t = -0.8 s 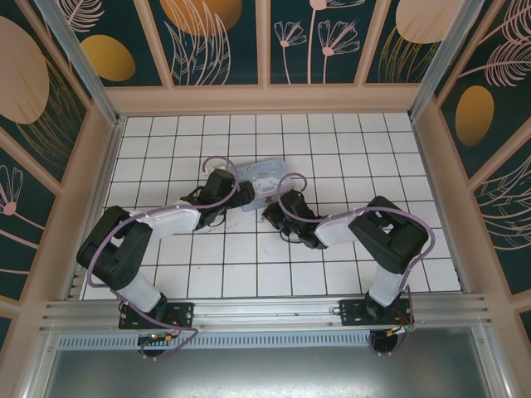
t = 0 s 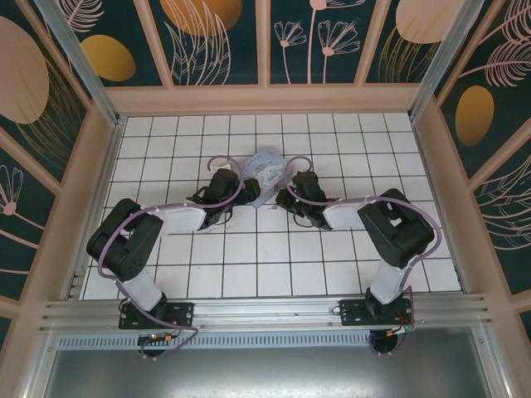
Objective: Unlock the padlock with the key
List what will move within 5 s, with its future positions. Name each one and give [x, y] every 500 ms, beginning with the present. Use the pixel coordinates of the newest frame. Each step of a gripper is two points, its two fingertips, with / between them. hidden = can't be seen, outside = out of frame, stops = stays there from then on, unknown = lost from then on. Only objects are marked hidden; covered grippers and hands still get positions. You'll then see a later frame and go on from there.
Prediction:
small blue padlock: [279, 195] [279, 194] [285, 181] [291, 182] [275, 205] [256, 232] [261, 237] stops
small metal key: [275, 206] [275, 206] [282, 192] [290, 192] [274, 214] [257, 242] [261, 247] stops
robot's left gripper: [231, 193]/[254, 187] [232, 193]/[254, 187] [236, 192]/[257, 186] [235, 192]/[258, 186] [229, 198]/[255, 193] [228, 175]/[254, 169] [218, 189]/[244, 182] [195, 181]/[223, 171] [166, 165]/[199, 159] [135, 179]/[167, 171] [135, 189]/[164, 181]
robot's right gripper: [280, 196]/[281, 197] [280, 195]/[281, 195] [284, 182]/[285, 182] [292, 181]/[293, 181] [277, 202]/[278, 202] [251, 237]/[252, 238] [266, 228]/[276, 233] [310, 186]/[329, 197] [367, 143]/[393, 159] [363, 184]/[391, 192] [361, 182]/[389, 188]

